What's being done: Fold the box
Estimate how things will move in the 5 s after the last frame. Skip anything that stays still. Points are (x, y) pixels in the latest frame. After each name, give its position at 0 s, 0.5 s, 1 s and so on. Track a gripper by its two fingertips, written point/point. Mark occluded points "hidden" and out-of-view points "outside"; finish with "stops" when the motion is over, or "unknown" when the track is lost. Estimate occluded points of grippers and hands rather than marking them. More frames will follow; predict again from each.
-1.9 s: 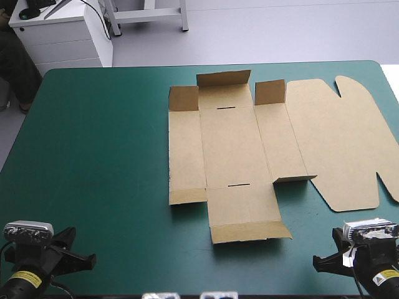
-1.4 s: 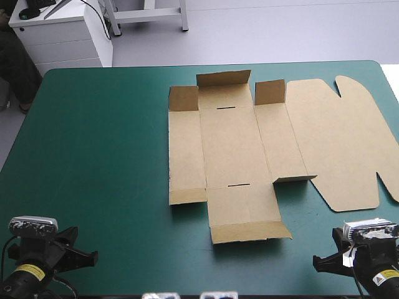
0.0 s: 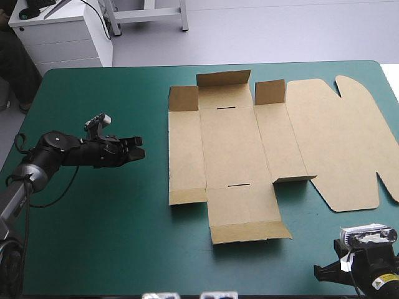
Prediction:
brown cardboard box: (282, 148) (282, 148) (282, 148) (282, 148) (282, 149) (282, 150) (282, 152) (265, 161) (238, 173) (226, 181) (230, 191)
left gripper: (141, 141)/(145, 153) (149, 151)/(144, 161) (158, 156)/(149, 165) (176, 150)/(165, 160) (189, 146)/(178, 153) (191, 144)/(183, 150) (192, 143)/(188, 146) (190, 130)/(188, 130) (187, 110)/(185, 107) (194, 102)/(193, 98) (206, 110)/(205, 105)

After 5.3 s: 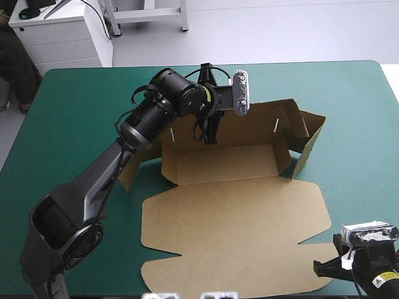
brown cardboard box: (231, 197) (238, 199) (242, 199) stops
left gripper: (210, 114)/(209, 110) (234, 116)/(233, 111) (243, 124)/(243, 119) (243, 126)/(243, 121) stops
right gripper: (334, 235)/(338, 234) (337, 224)/(342, 222) (346, 158)/(349, 154) (343, 92)/(345, 89) (323, 99)/(325, 96) (308, 119)/(309, 115) (294, 138)/(294, 135) (300, 154)/(301, 146) (303, 168)/(306, 153) (300, 164)/(303, 148) (296, 160)/(300, 143)

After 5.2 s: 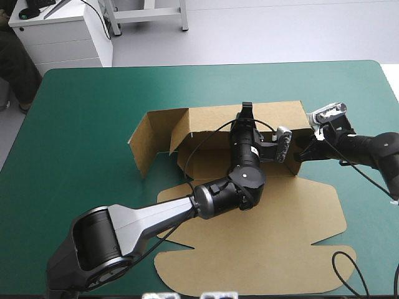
brown cardboard box: (242, 197) (244, 196) (247, 196) (252, 196) (246, 196) (240, 196) (237, 196) (237, 198) (237, 199) (236, 197) (235, 193)
left gripper: (246, 126)/(246, 121) (246, 126)/(246, 121) (251, 137)/(257, 114) (263, 146)/(269, 126) (182, 118)/(187, 107) (101, 90)/(105, 88) (61, 84)/(64, 85) (58, 96)/(61, 98) (55, 108)/(58, 110) stops
right gripper: (295, 158)/(299, 140) (294, 154)/(299, 136) (296, 149)/(299, 140) (298, 143)/(303, 137) (296, 136)/(300, 131) (294, 129)/(298, 126) (289, 124)/(293, 123) (282, 123)/(286, 121) (274, 122)/(278, 120) stops

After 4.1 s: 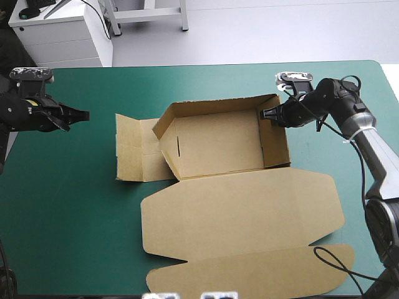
brown cardboard box: (237, 199) (236, 196) (235, 193) (233, 181) (232, 163) (229, 143) (220, 128) (216, 134) (213, 140) (208, 142) (203, 144)
left gripper: (54, 109)/(57, 111) (54, 110)/(58, 112) (55, 111)/(58, 112) (49, 107)/(52, 109) (40, 100)/(43, 103) (37, 94)/(40, 98) (79, 92)/(81, 97) (111, 91)/(112, 95) (122, 90)/(122, 94) (127, 91)/(127, 96) (131, 92)/(132, 98)
right gripper: (274, 121)/(277, 120) (273, 120)/(277, 119) (273, 119)/(277, 118) (276, 110)/(280, 109) (281, 97)/(286, 95) (288, 83)/(293, 80) (290, 71)/(295, 69) (278, 74)/(283, 72) (268, 77)/(272, 75) (260, 77)/(264, 75) (252, 76)/(257, 75)

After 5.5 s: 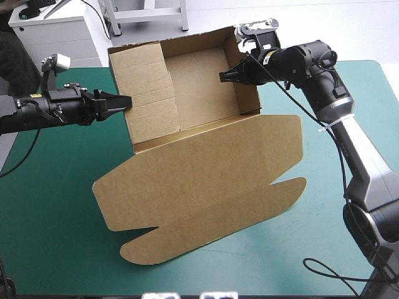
brown cardboard box: (198, 146) (186, 153) (175, 153) (201, 160) (197, 187) (194, 210) (194, 213) stops
left gripper: (131, 99)/(132, 105) (119, 107)/(119, 113) (109, 106)/(109, 112) (127, 107)/(129, 113) (133, 125)/(139, 129) (138, 141)/(148, 144) (138, 150)/(150, 153) (136, 149)/(160, 154) (134, 128)/(158, 133) (116, 101)/(139, 100) (63, 104)/(93, 111)
right gripper: (241, 80)/(245, 78) (226, 86)/(230, 84) (223, 90)/(227, 89) (241, 93)/(246, 92) (241, 121)/(246, 120) (241, 145)/(246, 144) (237, 152)/(247, 151) (234, 150)/(249, 148) (233, 133)/(248, 131) (239, 119)/(255, 117) (241, 117)/(257, 116)

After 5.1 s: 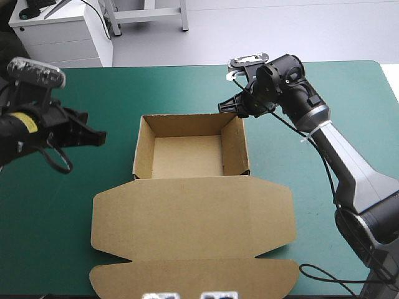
brown cardboard box: (193, 214) (193, 214) (193, 214) (196, 214) (232, 209) (321, 197) (357, 198) (362, 200) stops
left gripper: (55, 106)/(85, 115) (49, 199)/(73, 205) (56, 231)/(78, 237) (59, 239)/(80, 245) (60, 239)/(81, 245) (60, 238)/(81, 244) stops
right gripper: (241, 117)/(257, 116) (233, 129)/(249, 127) (231, 137)/(246, 134) (233, 142)/(243, 140) (239, 140)/(244, 139) outside outside outside outside (336, 203)/(353, 200) (334, 217)/(350, 214)

